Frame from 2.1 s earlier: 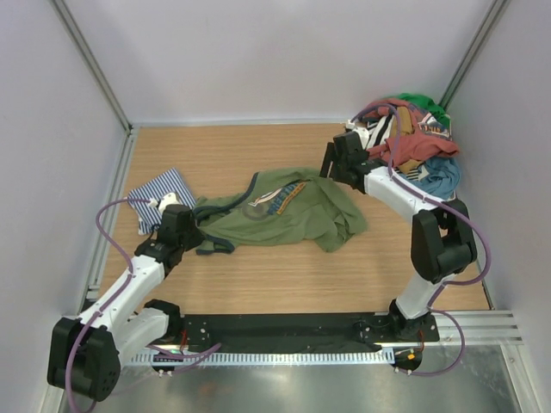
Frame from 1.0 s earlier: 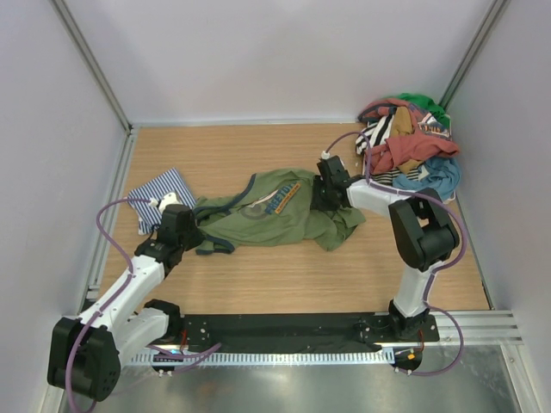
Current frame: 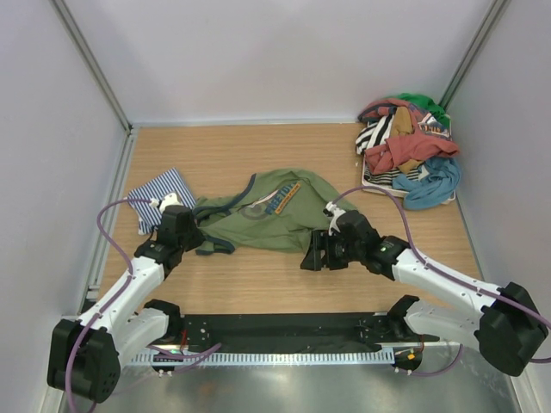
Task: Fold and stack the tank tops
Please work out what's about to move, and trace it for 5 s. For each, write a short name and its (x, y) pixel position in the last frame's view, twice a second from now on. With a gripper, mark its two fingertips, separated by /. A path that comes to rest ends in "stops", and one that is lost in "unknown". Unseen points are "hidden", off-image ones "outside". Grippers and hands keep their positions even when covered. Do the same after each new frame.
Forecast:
olive green tank top with navy trim: (278, 213) (278, 213) (278, 213) (278, 213) (280, 218) (282, 225) (282, 225) (282, 224) (281, 222) (268, 195) (242, 142)
robot's left gripper: (200, 234)/(200, 233) (200, 234)/(200, 233) (200, 234)/(200, 234) (200, 234)/(200, 234) (198, 230)/(198, 230) (194, 232)/(195, 232) (194, 233)/(194, 232) (194, 233)/(194, 232) (194, 233)/(194, 233) (207, 197)/(207, 197) (140, 124)/(140, 124)
robot's right gripper: (302, 265)/(318, 264) (310, 250)/(328, 250) (311, 229)/(329, 233) (311, 229)/(311, 229) (338, 243)/(338, 243) (326, 276)/(340, 278) (315, 287)/(330, 285) (309, 288)/(321, 287) (310, 292)/(310, 292) (333, 172)/(333, 172) (368, 119)/(368, 119)

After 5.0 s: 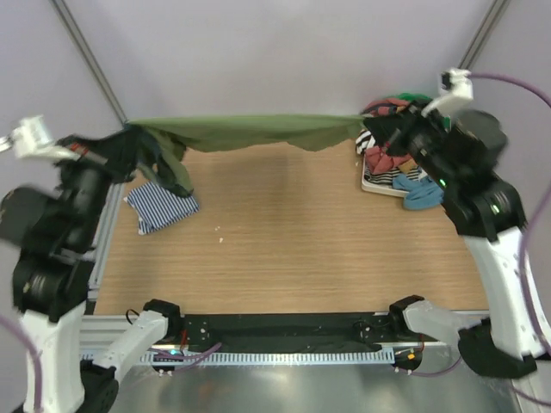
olive green tank top with navy trim: (241, 139) (262, 227) (290, 188) (262, 113) (261, 175) (288, 151) (262, 212) (283, 243) (289, 225) (289, 213) (289, 213)
robot's left gripper: (139, 125)/(140, 124) (148, 161)/(148, 161) (202, 115)/(203, 115) (152, 105)/(153, 105) (164, 101)/(165, 101) (157, 131)/(157, 131) (128, 180)/(129, 180) (193, 161)/(194, 161) (217, 160)/(218, 160) (189, 165)/(210, 150) (177, 212)/(189, 202)
robot's right gripper: (368, 119)/(368, 119) (409, 150)/(410, 150) (357, 100)/(357, 100) (399, 81)/(399, 81) (389, 83)/(389, 83) (403, 105)/(403, 105) (425, 155)/(425, 155) (365, 144)/(365, 144) (344, 142)/(346, 142) (337, 145)/(359, 157) (328, 192)/(344, 198)

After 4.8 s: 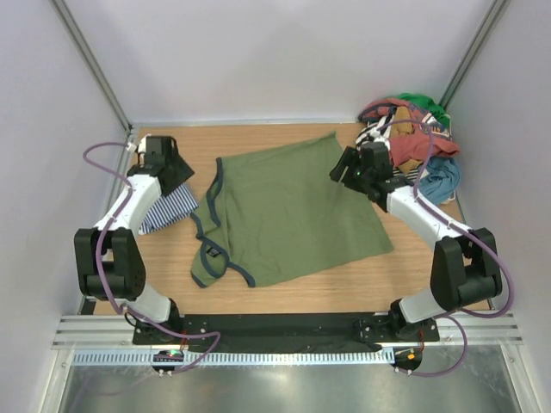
folded blue and white striped top: (162, 200) (162, 200) (154, 187) (146, 174) stops
robot's left gripper: (175, 187)/(190, 175) (174, 216)/(181, 209) (171, 194)/(175, 189) (175, 203)/(191, 187) (202, 213)/(221, 207) (204, 224)/(218, 223) (203, 226)/(203, 226) (157, 218)/(158, 217) (154, 225)/(167, 209) (167, 224)/(176, 216) (165, 223)/(165, 222)
robot's right gripper: (332, 174)/(350, 181) (324, 196)/(339, 200) (327, 196)/(343, 202) (326, 197)/(343, 202) stops

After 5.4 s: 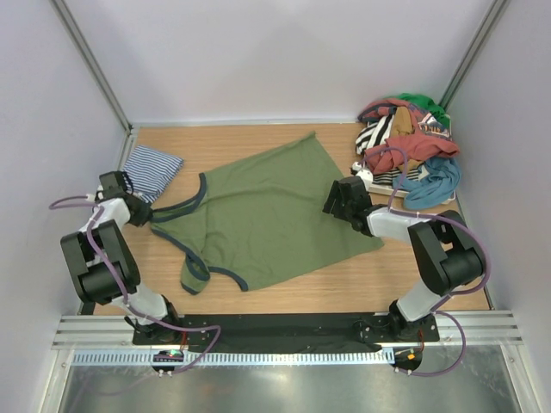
olive green tank top with navy trim: (272, 215) (272, 215) (272, 215) (272, 215) (272, 213) (272, 212) (272, 212) (274, 207) (279, 197) stops
robot's left gripper: (150, 217)/(151, 215) (155, 208)/(173, 189) (192, 223)/(210, 216) (193, 225)/(194, 224) (169, 226)/(173, 223) (169, 223)/(189, 208) (170, 231)/(194, 213) (184, 208)/(203, 195) (194, 186)/(216, 173) (178, 197)/(203, 182) (194, 233)/(211, 227)
robot's right gripper: (326, 205)/(343, 211) (326, 205)/(343, 211) (326, 204)/(343, 210) (328, 202)/(345, 209) (331, 196)/(347, 204) (344, 198)/(365, 209) (360, 206)/(380, 219) (366, 224)/(382, 235) (368, 234)/(381, 244) (360, 223)/(376, 232) (341, 221)/(355, 227)

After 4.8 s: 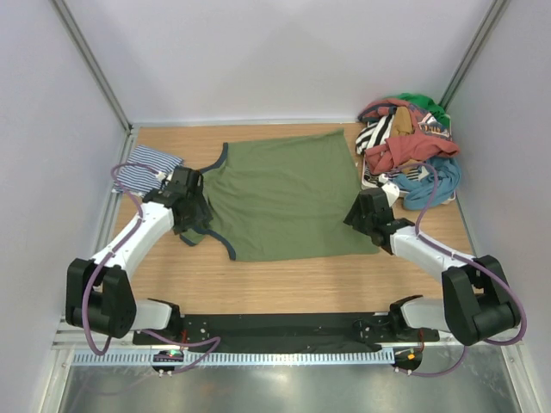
olive green tank top with navy trim: (279, 197) (279, 197) (278, 197) (275, 197) (273, 197) (271, 199) (269, 201) (269, 201) (269, 201) (271, 205) (274, 209)
robot's left gripper: (187, 228)/(206, 220) (193, 237)/(207, 233) (191, 239)/(205, 235) (184, 229)/(185, 229) (160, 226)/(160, 226) (143, 233)/(152, 210) (185, 226)/(202, 209) (200, 253)/(217, 240) (211, 263)/(222, 255) (219, 257)/(220, 256) (232, 264)/(232, 264)
robot's right gripper: (348, 217)/(362, 224) (338, 221)/(352, 226) (337, 222)/(352, 228) (335, 220)/(349, 225) (337, 218)/(352, 224) (356, 227)/(374, 238) (358, 242)/(373, 252) (356, 250)/(368, 260) (362, 255)/(362, 255) (362, 253)/(362, 253) (371, 248)/(371, 248)

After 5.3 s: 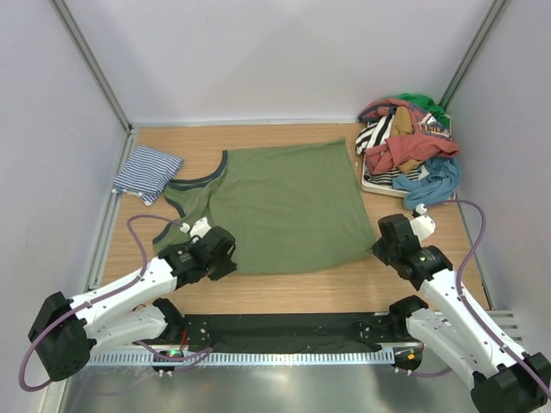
olive green tank top with navy trim: (275, 211) (274, 201) (272, 195) (272, 194) (272, 193) (272, 193) (272, 193) (278, 198) (287, 206) stops
robot's left gripper: (233, 267)/(233, 267) (221, 241)/(222, 240) (220, 223)/(221, 222) (222, 210)/(223, 210) (214, 208)/(228, 200) (206, 219)/(228, 208) (214, 252)/(235, 244) (209, 253)/(227, 246) (188, 243)/(204, 230) (176, 218)/(184, 206) (183, 197)/(192, 184)
robot's right gripper: (376, 247)/(377, 247) (374, 223)/(374, 223) (367, 196)/(367, 196) (364, 186)/(364, 186) (353, 172)/(366, 181) (358, 206)/(372, 215) (354, 214)/(366, 221) (370, 224)/(371, 224) (387, 228)/(400, 240) (313, 229)/(330, 230) (267, 241)/(282, 235)

